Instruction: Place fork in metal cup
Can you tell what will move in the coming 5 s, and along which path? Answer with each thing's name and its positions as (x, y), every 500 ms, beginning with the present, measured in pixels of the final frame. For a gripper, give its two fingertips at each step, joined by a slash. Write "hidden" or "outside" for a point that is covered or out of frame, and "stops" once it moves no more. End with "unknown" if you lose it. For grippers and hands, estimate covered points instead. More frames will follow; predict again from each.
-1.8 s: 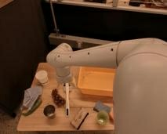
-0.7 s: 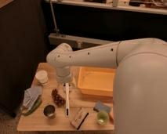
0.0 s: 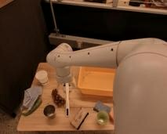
robot's right gripper: (58, 88)/(74, 86) (59, 87)/(75, 85) (76, 83)/(93, 84) (93, 84)/(112, 89) (96, 83)/(114, 90) (92, 72)/(111, 76) (77, 59)/(93, 55) (72, 56)/(84, 47) (75, 55)/(86, 47) (74, 59)/(84, 51) (68, 60)/(78, 52)

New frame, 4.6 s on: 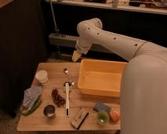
robot's right gripper: (73, 60)/(83, 52) (66, 60)/(75, 52) (58, 60)/(69, 53) (56, 59)/(69, 56) (58, 62)/(71, 59) (62, 67)/(73, 62) (64, 71)/(74, 65) (64, 72)/(74, 66) (62, 72)/(72, 66) (61, 73)/(70, 66) (61, 73)/(70, 67)

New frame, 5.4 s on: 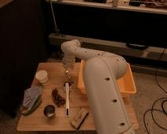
robot's right gripper: (61, 74)/(70, 68) (61, 74)/(70, 68) (61, 75)/(70, 69) (61, 76)/(70, 70) (59, 76)/(69, 70) (59, 77)/(69, 70) (61, 76)/(70, 70) (61, 76)/(71, 70) (61, 77)/(71, 71) stops

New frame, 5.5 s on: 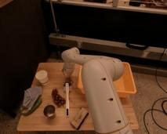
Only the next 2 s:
metal fork: (68, 76) (67, 76) (67, 73) (66, 69) (64, 68)
robot's right gripper: (65, 76)/(68, 74) (66, 75)/(66, 75) (65, 72)/(66, 71) (64, 67)/(65, 67) (61, 66)/(62, 65)

